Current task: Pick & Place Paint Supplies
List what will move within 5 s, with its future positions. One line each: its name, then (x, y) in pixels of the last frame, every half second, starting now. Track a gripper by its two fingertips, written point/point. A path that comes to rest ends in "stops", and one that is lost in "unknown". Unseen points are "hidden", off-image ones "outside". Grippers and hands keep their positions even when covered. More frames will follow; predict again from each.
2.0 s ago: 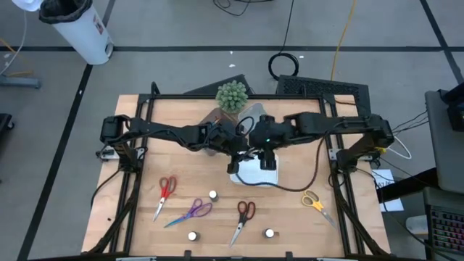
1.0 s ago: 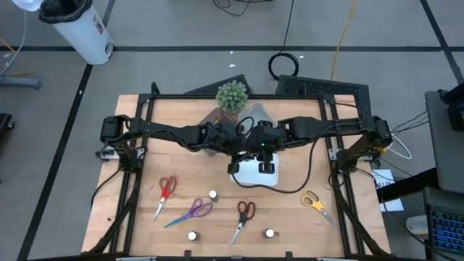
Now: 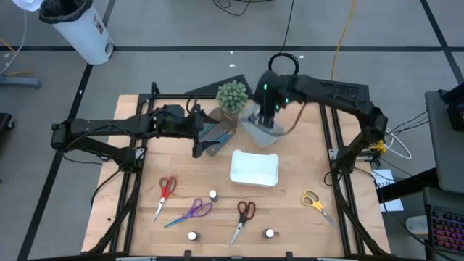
robot's left gripper: (219, 122)/(220, 142) (217, 116)/(220, 135) (217, 116)/(220, 135) (217, 117)/(219, 135) (218, 120)/(219, 139) (187, 107)/(192, 124) stops
robot's right gripper: (258, 112)/(260, 108) (260, 109)/(262, 105) (259, 110)/(260, 106) (257, 115)/(259, 106) (267, 122)/(268, 112) (273, 170)/(271, 161) (273, 223)/(265, 207) (269, 242)/(262, 227) (275, 241)/(268, 228) (272, 241)/(267, 232) (265, 230)/(263, 224)

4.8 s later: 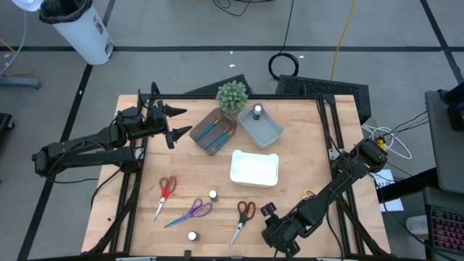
robot's left gripper: (187, 110)/(192, 126) (187, 110)/(192, 126) (187, 110)/(192, 126) (187, 110)/(192, 126) (187, 110)/(192, 126) (187, 110)/(192, 126) (187, 110)/(192, 126) (187, 110)/(192, 126) (187, 110)/(192, 126) (187, 110)/(192, 126) (197, 123)/(200, 135)
robot's right gripper: (269, 237)/(266, 232) (258, 206)/(257, 200) (257, 134)/(258, 129) (253, 112)/(255, 108) (247, 117)/(249, 113) (244, 120)/(246, 115) (242, 117)/(245, 110) (253, 116)/(255, 109) (270, 159)/(270, 154) (277, 171)/(276, 168) (277, 171)/(276, 169)

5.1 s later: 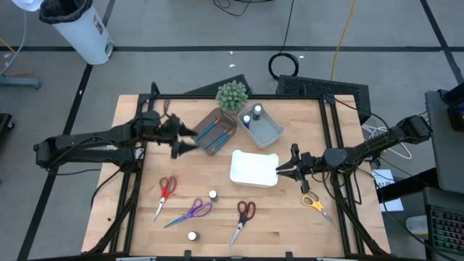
small dark paint bottle with white cap: (213, 196) (213, 196) (213, 196) (214, 195) (214, 195) (214, 192) (214, 187) (221, 176) (230, 163) (233, 163) (232, 168)
robot's left gripper: (198, 133)/(200, 145) (193, 169)/(191, 182) (190, 177)/(190, 190) (200, 181)/(200, 197) (214, 189)/(213, 206) (218, 190)/(218, 202) (220, 190)/(220, 196) (234, 194)/(232, 201) (245, 163)/(244, 170) (241, 163)/(241, 169) (238, 168)/(238, 175)
robot's right gripper: (277, 171)/(276, 169) (277, 172)/(276, 169) (277, 171)/(276, 169) (277, 171)/(276, 168) (277, 171)/(276, 168) (277, 171)/(276, 168) (277, 171)/(276, 168) (277, 170)/(277, 168) (275, 166)/(273, 159) (250, 171)/(249, 157) (242, 173)/(242, 159)

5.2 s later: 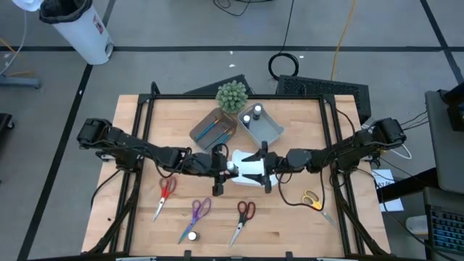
small dark paint bottle with white cap: (232, 168) (238, 169) (241, 169) (242, 169) (242, 168) hidden hidden hidden (243, 162) (255, 142) (271, 124)
robot's left gripper: (238, 168)/(238, 175) (244, 167)/(244, 174) (248, 171)/(248, 178) (247, 170)/(248, 177) (246, 170)/(247, 177) (240, 173)/(240, 180) (238, 172)/(238, 178) (238, 172)/(238, 178) (238, 169)/(239, 180) (232, 157)/(233, 175) (210, 140)/(215, 157)
robot's right gripper: (242, 174)/(241, 161) (239, 172)/(240, 158) (240, 175)/(239, 164) (240, 172)/(239, 167) (243, 172)/(242, 163) (243, 169)/(243, 155) (237, 177)/(237, 163) (234, 171)/(234, 162) (237, 172)/(237, 167) (253, 139)/(254, 134) (273, 115)/(275, 111)

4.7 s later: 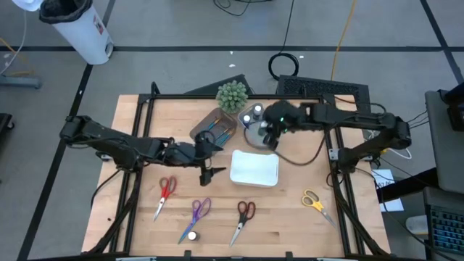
small dark paint bottle with white cap: (263, 129) (276, 121) (278, 128) stops
robot's left gripper: (224, 149)/(227, 167) (204, 137)/(209, 152) (203, 135)/(209, 150) (203, 135)/(209, 150) (204, 138)/(209, 153) (205, 162)/(201, 181) (197, 197)/(191, 215) (183, 213)/(178, 230) (189, 222)/(184, 239) (199, 225)/(192, 242) (203, 226)/(197, 242)
robot's right gripper: (263, 126)/(265, 121) (274, 117)/(277, 113) (276, 122)/(278, 119) (274, 126)/(278, 121) (273, 122)/(279, 115) (269, 152)/(269, 140) (267, 184)/(265, 170) (262, 183)/(260, 169) stops

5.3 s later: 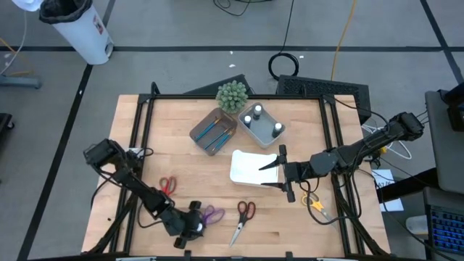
small dark paint bottle with white cap: (199, 228) (204, 199) hidden hidden hidden (236, 166) (238, 162) (250, 147) (267, 124) (268, 130) (269, 135)
robot's left gripper: (205, 229)/(203, 236) (209, 197)/(208, 204) (232, 167)/(233, 173) (233, 168)/(234, 174) (233, 169)/(234, 175) (234, 169)/(234, 174) (229, 164)/(230, 176) (209, 151)/(210, 164) (188, 143)/(189, 155) stops
robot's right gripper: (262, 183)/(260, 169) (261, 181)/(259, 168) (243, 160)/(245, 149) (232, 171)/(232, 155) (230, 172)/(230, 159) (230, 168)/(230, 163) (235, 164)/(235, 159) (255, 147)/(256, 141) (267, 122)/(269, 118) (267, 127)/(270, 124) (268, 131)/(270, 128)

